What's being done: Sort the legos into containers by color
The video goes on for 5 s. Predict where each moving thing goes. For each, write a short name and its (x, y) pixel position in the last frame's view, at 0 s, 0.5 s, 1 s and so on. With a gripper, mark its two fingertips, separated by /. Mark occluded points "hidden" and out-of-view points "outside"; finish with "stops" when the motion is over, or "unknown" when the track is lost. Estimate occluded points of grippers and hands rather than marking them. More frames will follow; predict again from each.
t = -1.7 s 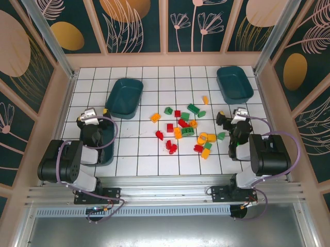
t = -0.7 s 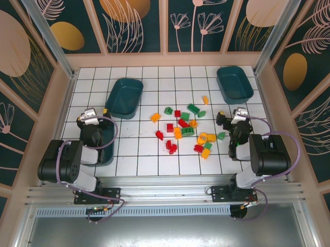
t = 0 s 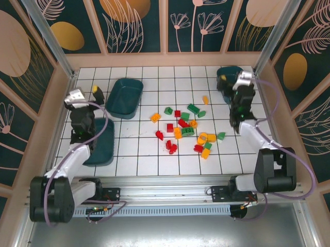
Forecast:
teal plastic container: (124, 98) (125, 98) (126, 99) (127, 99) (128, 97) (136, 90) (147, 86) (147, 87) stops
teal plastic container: (235, 85) (233, 85) (231, 86) (229, 86) (225, 84) (201, 76) (184, 80) (184, 83) stops
teal plastic container: (96, 142) (96, 142) (96, 142) (96, 142) (96, 142) (96, 142) (96, 142) (96, 142) (96, 142) (90, 148) (90, 148)
robot's left gripper: (74, 94)/(94, 87) (87, 91)/(99, 83) (127, 89)/(139, 87) (136, 98)/(144, 97) (141, 98)/(142, 98) (149, 86)/(149, 85) (159, 84)/(160, 84) (158, 86)/(164, 81) (124, 98)/(132, 93) (112, 130)/(122, 125) (105, 122)/(115, 116)
robot's right gripper: (225, 78)/(244, 81) (228, 70)/(240, 75) (220, 83)/(231, 86) (214, 87)/(217, 87) (215, 85)/(216, 85) (185, 71)/(185, 71) (171, 82)/(172, 82) (168, 86)/(174, 87) (187, 75)/(197, 76) (191, 87)/(201, 87) (192, 90)/(201, 90)

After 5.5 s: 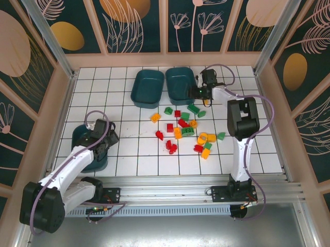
teal plastic container: (90, 148) (97, 133) (107, 107) (114, 86) (120, 86) (122, 89) stops
small orange lego: (206, 101) (206, 101) (206, 101) (206, 101) (206, 101) hidden hidden hidden hidden (181, 93) (181, 93)
robot's left gripper: (104, 141)/(113, 136) (110, 135)/(111, 135) (119, 97)/(120, 97) (129, 78)/(130, 78) (135, 83)/(135, 83) (134, 87)/(140, 86) (125, 79)/(140, 74) (124, 119)/(137, 113) (128, 116)/(139, 110) (141, 127)/(152, 121) (141, 125)/(152, 119)
robot's right gripper: (190, 94)/(196, 94) (188, 90)/(193, 91) (189, 91)/(194, 92) (189, 90)/(197, 92) (189, 89)/(196, 90) (190, 88)/(197, 89) (206, 90)/(213, 92) (204, 103)/(208, 103) (207, 98)/(209, 98) (183, 84)/(186, 84) (185, 92)/(192, 91)

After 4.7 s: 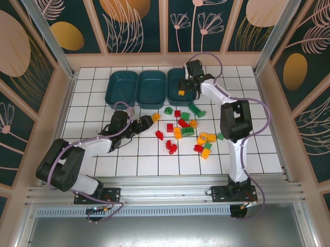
large green lego: (188, 132) (188, 132) (188, 132) (188, 132) (188, 132) hidden hidden hidden (149, 93) stops
robot's left gripper: (141, 127)/(152, 120) (138, 124)/(149, 118) (135, 128)/(146, 122) (135, 128)/(146, 122) (135, 129)/(146, 123) (133, 126)/(144, 120) (126, 125)/(140, 117) (132, 123)/(143, 118) (152, 123)/(163, 122) (165, 129)/(175, 130) (168, 127)/(175, 128)
robot's right gripper: (181, 85)/(188, 85) (183, 110)/(194, 109) (181, 131)/(196, 130) (183, 129)/(195, 129) (182, 129)/(191, 128) (183, 122)/(191, 122) (156, 88)/(164, 88) (148, 89)/(158, 87) (165, 95)/(176, 94) (192, 113)/(203, 114) (195, 113)/(205, 114)

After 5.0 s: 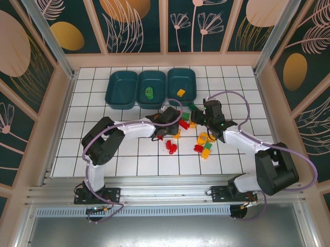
square red lego: hidden hidden hidden hidden hidden (142, 129) hidden hidden (120, 93) (123, 92) (123, 91)
robot's left gripper: (168, 127)/(175, 128) (167, 122)/(172, 123) (141, 101)/(146, 100) (142, 123)/(146, 122) (136, 127)/(146, 127) (134, 126)/(147, 126) (140, 127)/(145, 126) (121, 91)/(125, 91) (116, 92)/(119, 91) (116, 91)/(124, 88) (112, 92)/(126, 85)
robot's right gripper: (195, 114)/(205, 114) (196, 114)/(206, 115) (194, 116)/(204, 117) (192, 116)/(202, 116) (190, 117)/(200, 117) (190, 117)/(200, 117) (190, 117)/(200, 117) (187, 117)/(197, 117) (193, 109)/(204, 110) (199, 109)/(211, 111) (200, 108)/(212, 111)

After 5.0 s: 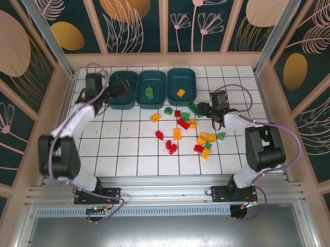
square orange lego: (192, 123) (192, 123) hidden hidden (187, 96) (187, 94) (187, 94) (187, 92) (187, 91) (187, 91) hidden
small rounded green lego: (202, 114) hidden hidden hidden (202, 114) (202, 114) hidden hidden hidden hidden (158, 99)
robot's left gripper: (112, 92)/(126, 84) (119, 127)/(129, 120) (123, 125)/(132, 119) (129, 128)/(138, 121) (143, 121)/(154, 117) (149, 120)/(161, 120) (148, 122)/(162, 123) (147, 123)/(161, 124) (145, 122)/(160, 122) (119, 125)/(132, 117) (123, 131)/(136, 124)
robot's right gripper: (200, 108)/(212, 111) (186, 117)/(197, 117) (191, 122)/(196, 122) (195, 107)/(198, 107) (183, 91)/(188, 91) (191, 91)/(201, 92) (199, 115)/(211, 115) (198, 112)/(207, 112) (201, 111)/(207, 111) (161, 94)/(167, 93) (150, 91)/(159, 88)

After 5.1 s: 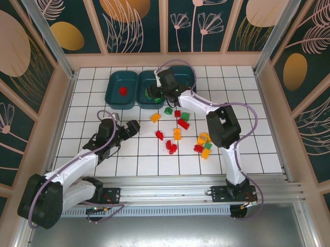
long red lego: (184, 123) (184, 123) (183, 123) (181, 121) (138, 103) (122, 93) (124, 95) (126, 97) stops
robot's left gripper: (125, 131)/(137, 124) (130, 126)/(141, 121) (131, 127)/(142, 122) (127, 126)/(139, 121) (102, 131)/(111, 120) (108, 133)/(117, 123) (111, 131)/(120, 122) (124, 132)/(132, 126) (127, 131)/(135, 125) stops
robot's right gripper: (150, 90)/(160, 87) (175, 118)/(185, 115) (181, 126)/(189, 124) (182, 126)/(184, 125) (141, 108)/(143, 106) (124, 96)/(126, 95) (125, 96)/(132, 92) (149, 117)/(161, 112) (153, 121)/(164, 115) (152, 118)/(159, 115) (152, 118)/(159, 114)

